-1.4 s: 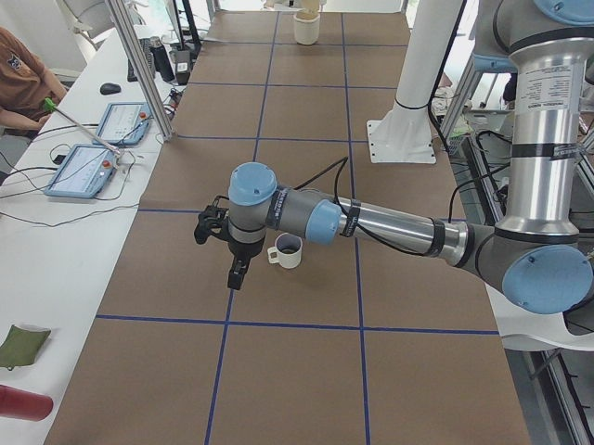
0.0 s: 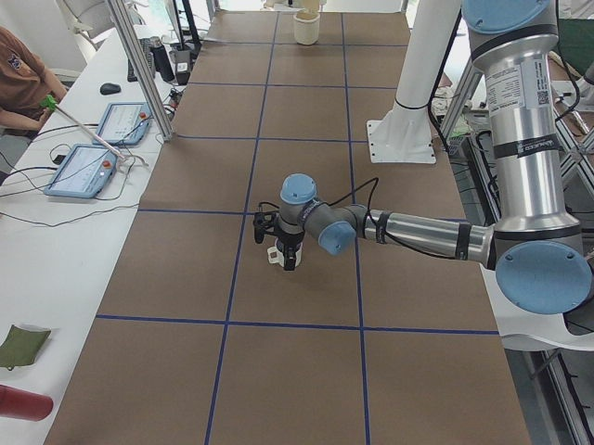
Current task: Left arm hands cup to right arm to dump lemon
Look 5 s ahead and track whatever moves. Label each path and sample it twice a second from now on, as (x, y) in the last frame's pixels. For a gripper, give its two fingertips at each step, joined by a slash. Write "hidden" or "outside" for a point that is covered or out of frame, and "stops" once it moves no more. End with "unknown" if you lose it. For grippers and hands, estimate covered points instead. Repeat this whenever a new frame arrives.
white mug: (287, 251) (287, 251) (287, 251) (287, 250) (284, 251) (267, 227) (246, 197) (244, 170) (245, 143) (245, 118) (242, 108)
robot's left gripper: (286, 268)/(286, 243) (288, 267)/(287, 245) (288, 260)/(288, 255) (287, 260)/(287, 252) (284, 258)/(284, 254) (281, 249)/(281, 248) (250, 204)/(249, 203) (235, 163)/(234, 162) (243, 129)/(243, 129) (248, 118)/(247, 118) (246, 108)/(245, 108)
robot's right gripper: (293, 4)/outside (290, 4)/outside (290, 4)/outside (289, 3)/outside (289, 3)/outside (289, 4)/outside (286, 5)/outside (266, 21)/(263, 13) (253, 52)/(248, 43) (265, 75)/(256, 68) (281, 93)/(269, 87)

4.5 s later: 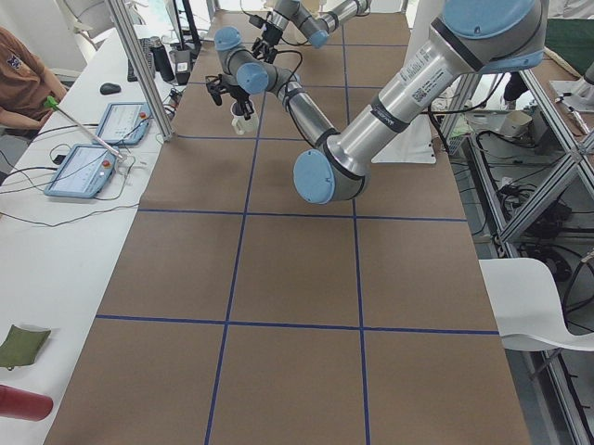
white mug: (245, 119) (243, 109) (252, 104) (260, 101) (265, 98) (270, 96) (271, 93) (269, 90) (267, 86) (269, 57) (278, 28)
robot's left gripper: (248, 119)/(248, 118) (246, 109)/(245, 109) (253, 104)/(253, 103) (265, 101)/(265, 100) (271, 99)/(271, 98) (274, 97)/(273, 96) (276, 95)/(276, 94) (277, 97)/(273, 89) (272, 99)/(265, 83) (262, 101)/(255, 85) (263, 104)/(256, 87)
robot's right gripper: (263, 73)/(254, 66) (280, 92)/(268, 85) (283, 97)/(271, 90) (283, 99)/(270, 90) (283, 99)/(271, 91) (284, 100)/(271, 91) (284, 101)/(272, 93) (285, 102)/(274, 95) (280, 98)/(270, 91) (273, 71)/(265, 62) (285, 39)/(279, 30)

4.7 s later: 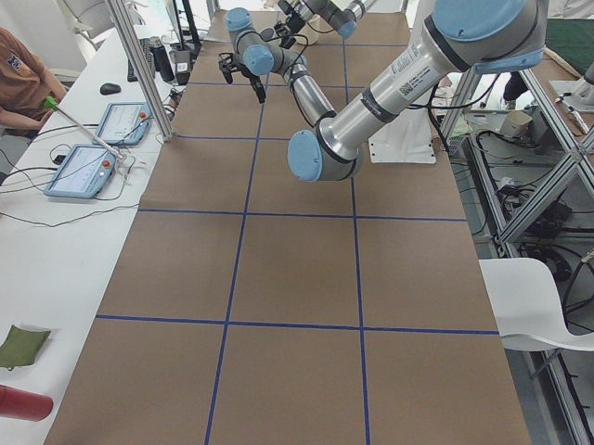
white mug: (270, 38) (285, 20) (296, 13) (301, 12) (305, 11) (308, 10) (310, 8) (310, 6) stops
robot's right gripper: (277, 55)/(270, 46) (293, 31)/(287, 23) (304, 21)/(299, 18) (311, 14)/(307, 14) (314, 8)/(313, 14) (314, 3)/(315, 12) outside/(314, 12) outside/(313, 8) outside/(311, 4) outside/(310, 2) outside

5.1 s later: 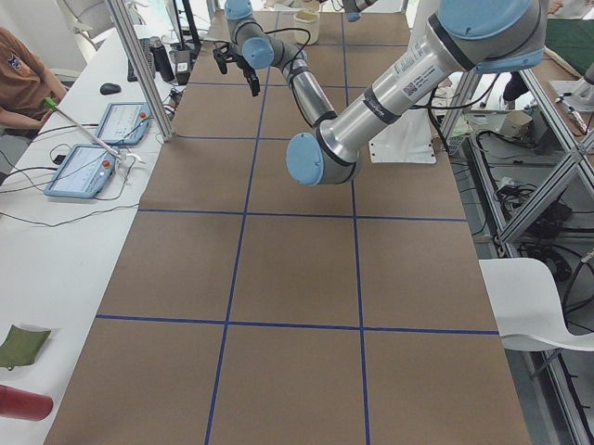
white mug: (311, 4) (311, 4) (311, 4) (311, 4) (311, 4) (311, 4) (311, 4) (311, 4) (309, 3) (297, 2) (284, 2)
robot's right gripper: outside outside outside outside outside outside outside outside outside/(306, 2) outside/(297, 1) outside

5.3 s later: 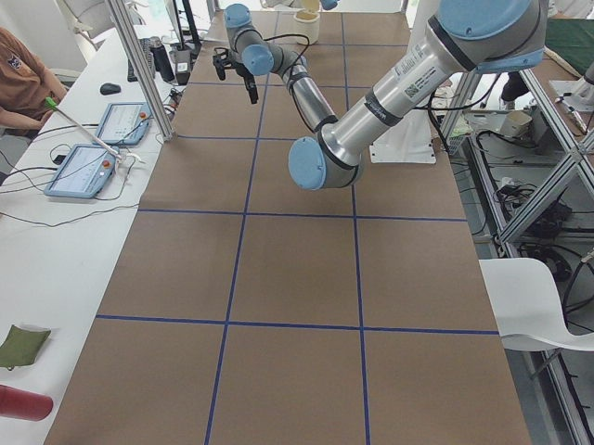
white mug: (277, 2) (264, 20) (252, 39) (255, 55) (258, 71) (258, 77) stops
robot's left gripper: (254, 103)/(249, 85) (253, 105)/(248, 86) (253, 107)/(249, 89) (254, 110)/(251, 91) (255, 106)/(252, 87) (259, 99)/(256, 80) (258, 96)/(255, 75) (257, 92)/(255, 74) (258, 93)/(256, 79) (259, 92)/(257, 82) (261, 92)/(260, 84)
robot's right gripper: outside (259, 18)/(256, 11) (252, 48)/(248, 36) (254, 70)/(250, 56) (260, 83)/(256, 68) (264, 90)/(259, 74) stops

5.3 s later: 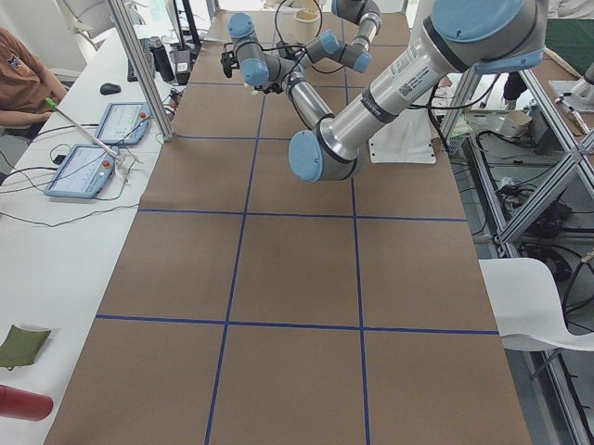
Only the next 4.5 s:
white mug: (258, 80) (258, 80) (258, 80) (246, 84) (230, 89) (214, 101) (198, 133) (198, 167) (231, 204) (251, 227)
robot's left gripper: (261, 90)/(260, 84) (262, 89)/(262, 85) (262, 88)/(262, 87) (258, 86)/(258, 86) (241, 87)/(241, 86) (214, 104)/(214, 103) (187, 129)/(187, 128) (194, 176)/(194, 175) (230, 214)/(230, 213) (258, 241)/(258, 240)
robot's right gripper: (266, 93)/(261, 77) (266, 93)/(261, 77) (267, 93)/(261, 76) (267, 93)/(261, 76) (267, 93)/(261, 75) (266, 90)/(260, 73) (255, 72)/(248, 60) (249, 37)/(245, 30) (255, 14)/(254, 9) (272, 1)/outside

